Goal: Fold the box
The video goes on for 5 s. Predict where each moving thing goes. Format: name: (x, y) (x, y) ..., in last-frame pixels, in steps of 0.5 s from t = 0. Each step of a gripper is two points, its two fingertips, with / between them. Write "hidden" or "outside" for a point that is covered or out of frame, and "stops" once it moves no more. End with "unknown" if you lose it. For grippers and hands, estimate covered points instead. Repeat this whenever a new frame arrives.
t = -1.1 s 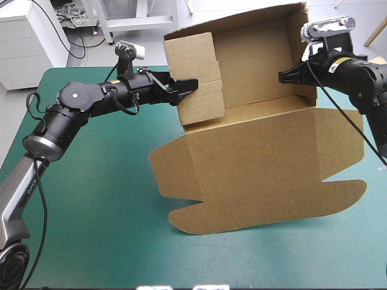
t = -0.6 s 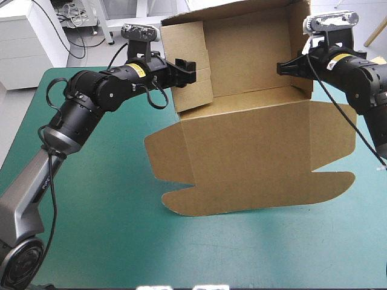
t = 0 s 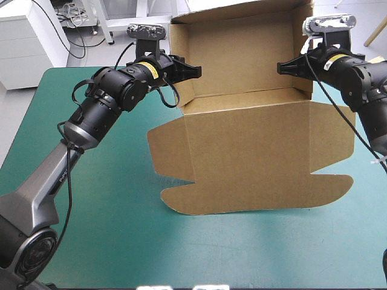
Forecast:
brown cardboard box: (248, 115) (244, 152) (238, 178) (238, 191) (240, 191) (240, 191) (240, 191) (240, 191) (240, 191) (238, 192) (250, 188)
left gripper: (187, 72)/(183, 74) (186, 93)/(181, 94) (185, 113)/(180, 114) (189, 129)/(181, 129) (194, 134)/(180, 133) (181, 114)/(163, 113) (151, 120)/(129, 116) (138, 161)/(117, 154) (131, 203)/(112, 195) (126, 219)/(108, 211) (124, 218)/(106, 210)
right gripper: (296, 69)/(301, 69) (288, 91)/(293, 91) (280, 114)/(284, 114) (272, 130)/(281, 129) (265, 135)/(285, 132) (274, 120)/(295, 116) (285, 112)/(307, 108) (279, 119)/(301, 114) (267, 129)/(289, 125) (273, 130)/(279, 129) (275, 119)/(280, 118)

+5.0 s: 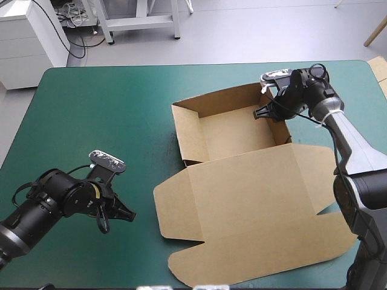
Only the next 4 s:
brown cardboard box: (249, 189) (294, 147) (327, 155) (334, 159) stops
left gripper: (124, 218)/(106, 210) (123, 218)/(105, 210) (120, 218)/(102, 209) (121, 217)/(103, 209) (120, 216)/(103, 205) (119, 216)/(103, 201) (118, 217)/(103, 198) (109, 254)/(97, 227) (108, 263)/(97, 234)
right gripper: (274, 120)/(279, 118) (328, 86)/(333, 85) (373, 101)/(378, 101) (376, 108)/(386, 109) (355, 116)/(369, 116) (331, 125)/(347, 123) (307, 136)/(325, 131) (295, 227)/(306, 205) (295, 261)/(305, 230)

